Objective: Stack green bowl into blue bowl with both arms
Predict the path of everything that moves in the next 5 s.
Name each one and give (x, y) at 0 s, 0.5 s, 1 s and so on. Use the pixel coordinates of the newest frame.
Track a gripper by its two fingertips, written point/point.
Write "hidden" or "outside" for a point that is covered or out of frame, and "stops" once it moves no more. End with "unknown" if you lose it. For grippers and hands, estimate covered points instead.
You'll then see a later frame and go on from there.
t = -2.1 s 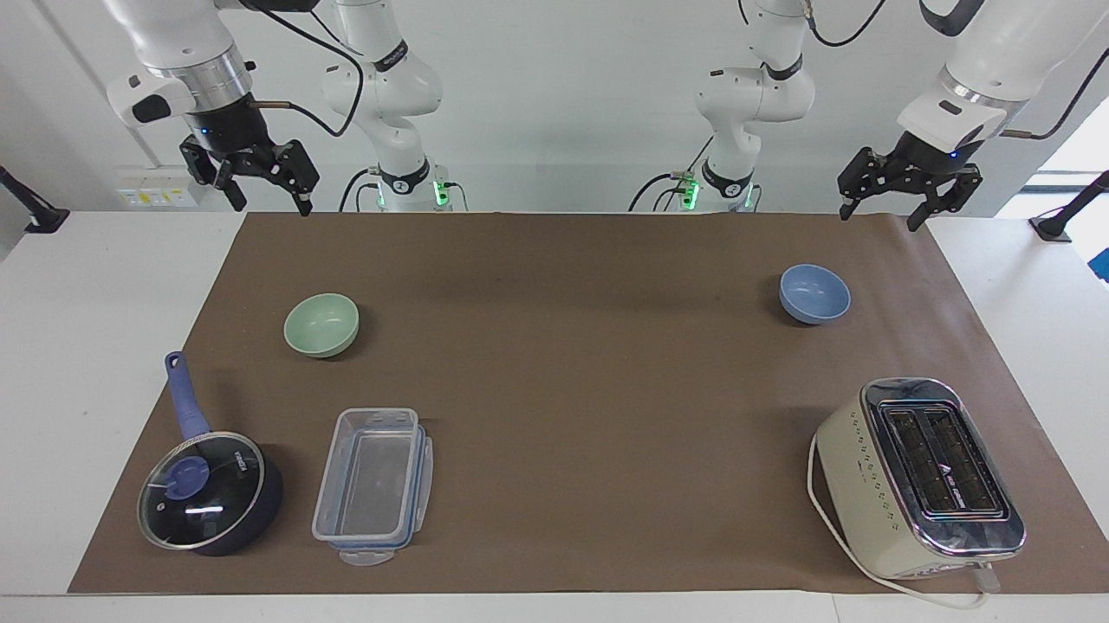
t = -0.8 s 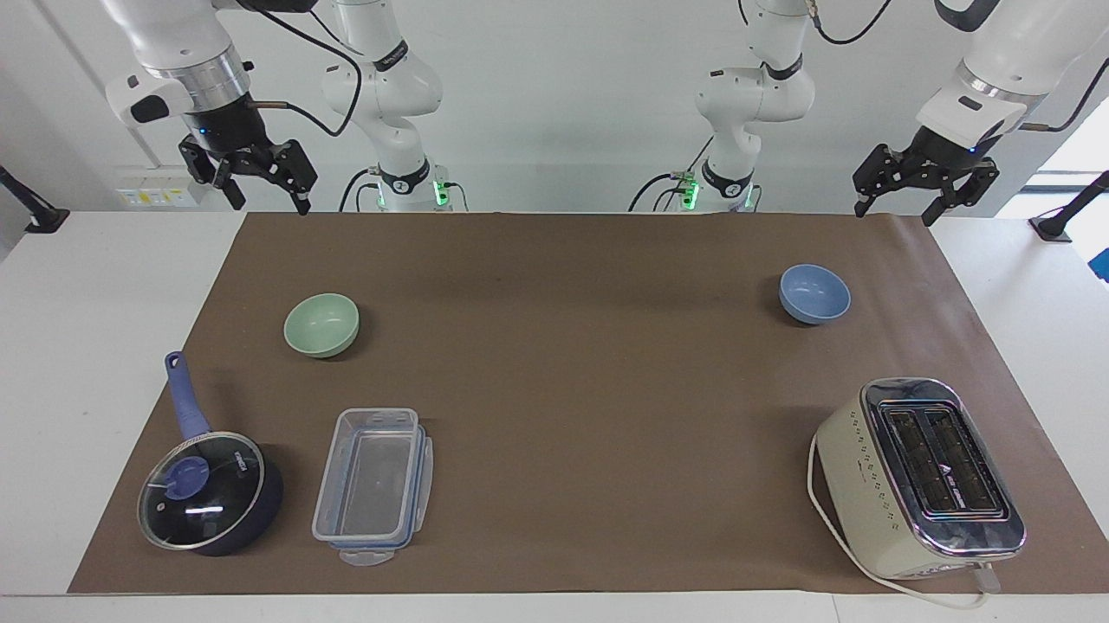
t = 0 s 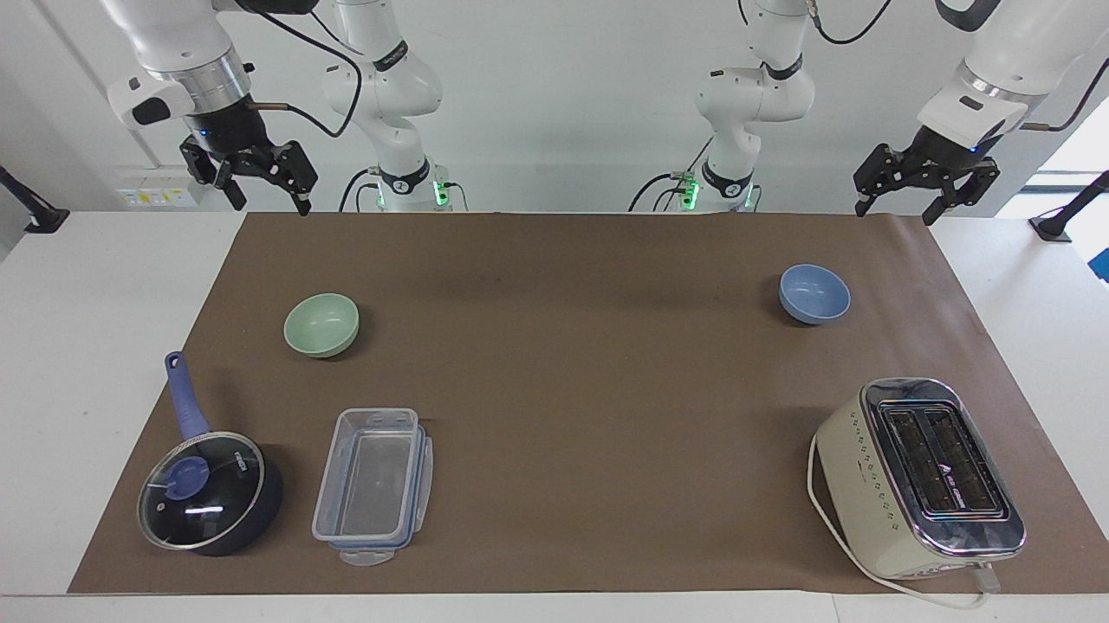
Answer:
blue bowl: (814, 294) (814, 294) (814, 294) (814, 294) (814, 294) (814, 294) (814, 294) (802, 293) (766, 288) (666, 292) (586, 290)
robot's left gripper: (865, 212)/(928, 220) (864, 212)/(927, 220) (862, 211)/(924, 218) (874, 240)/(930, 247) (863, 272)/(912, 279) (836, 290)/(880, 297) (831, 294)/(866, 299) (839, 300)/(841, 300) (808, 294)/(809, 294) (691, 297)/(692, 297) (609, 294)/(610, 294)

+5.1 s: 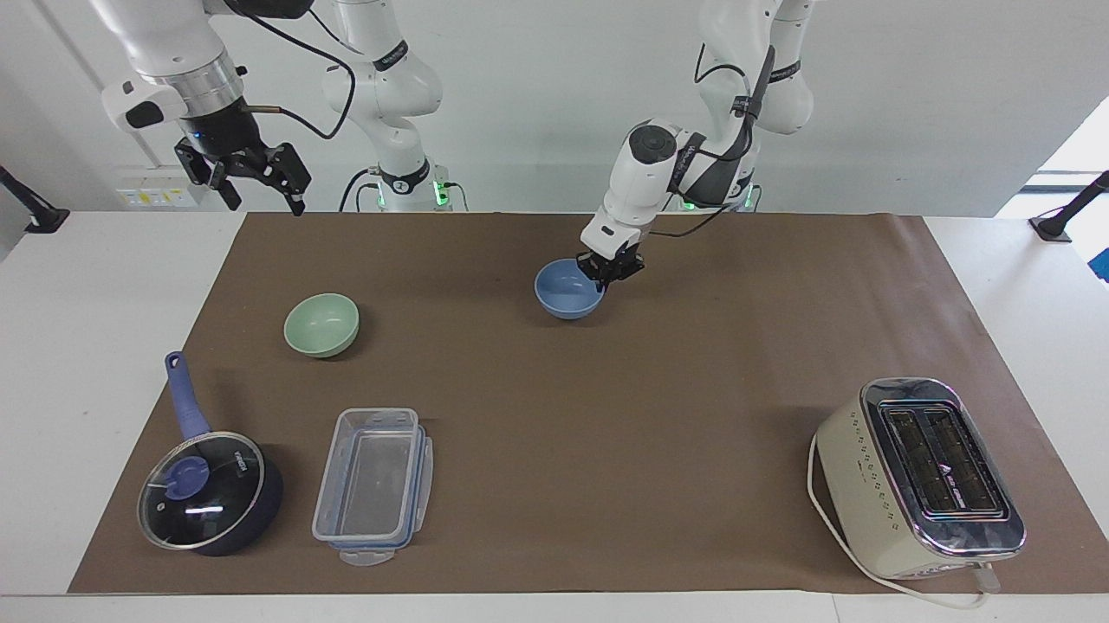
green bowl: (321, 325) (321, 325) (321, 325) (321, 325) (321, 325) (321, 325) (323, 325) (331, 318) (359, 303) (458, 281) (537, 264)
robot's left gripper: (599, 290)/(601, 290) (590, 287)/(593, 287) (578, 283)/(614, 285) (638, 279)/(683, 284) (750, 266)/(803, 275) (844, 222)/(905, 231) (877, 225)/(942, 231) stops
robot's right gripper: (238, 206)/(298, 212) (238, 206)/(298, 212) (239, 212)/(299, 216) (249, 270)/(308, 269) (259, 317)/(310, 312) (265, 328)/(312, 321) (283, 329)/(305, 326) (291, 329)/(293, 329) (321, 310)/(324, 310) (431, 289)/(433, 288) (502, 267)/(504, 266)

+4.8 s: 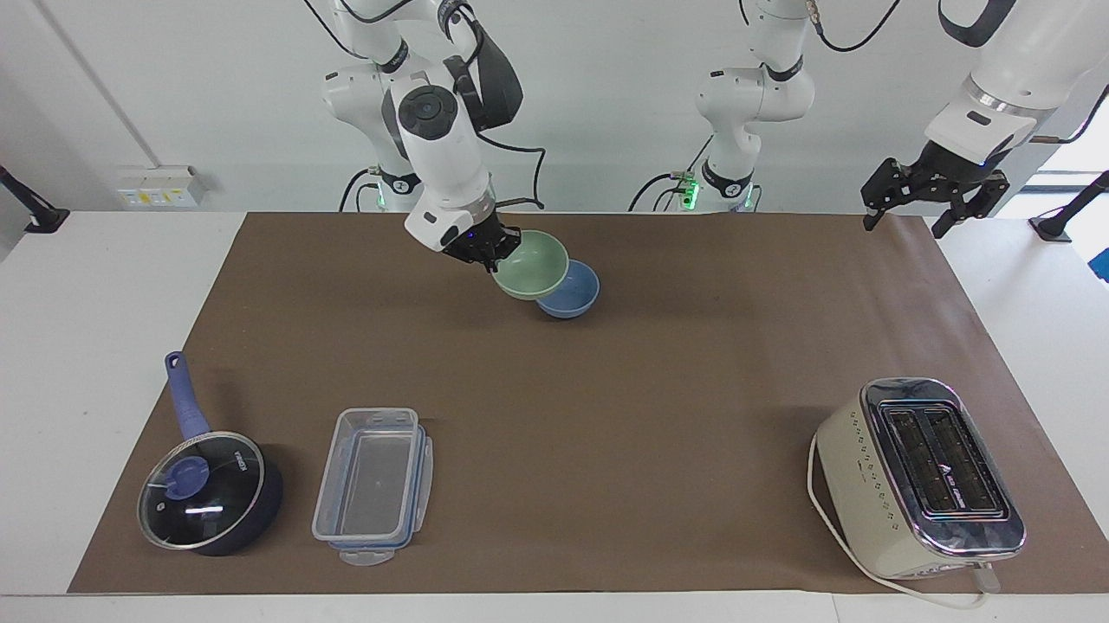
green bowl: (529, 265) (556, 261) (561, 266) (563, 275) (566, 274) (567, 275) (566, 280) stops
robot's right gripper: (492, 269)/(495, 269) (520, 267)/(522, 267) (527, 271)/(529, 270) (529, 280)/(531, 280) (534, 279)/(536, 279) (533, 281)/(536, 280) (531, 285)/(539, 283) (515, 284)/(556, 278) (449, 287)/(501, 284) (400, 256)/(458, 256) (333, 215)/(395, 220)

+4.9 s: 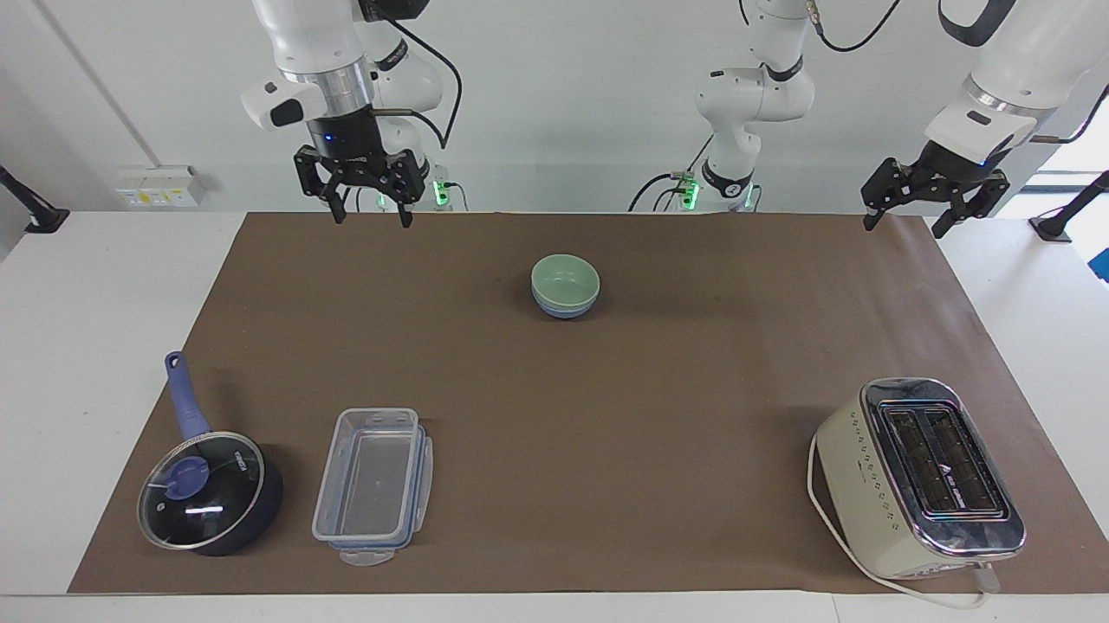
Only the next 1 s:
robot's right gripper: (345, 220)/(407, 224) (274, 188)/(333, 197) (257, 190)/(315, 199)

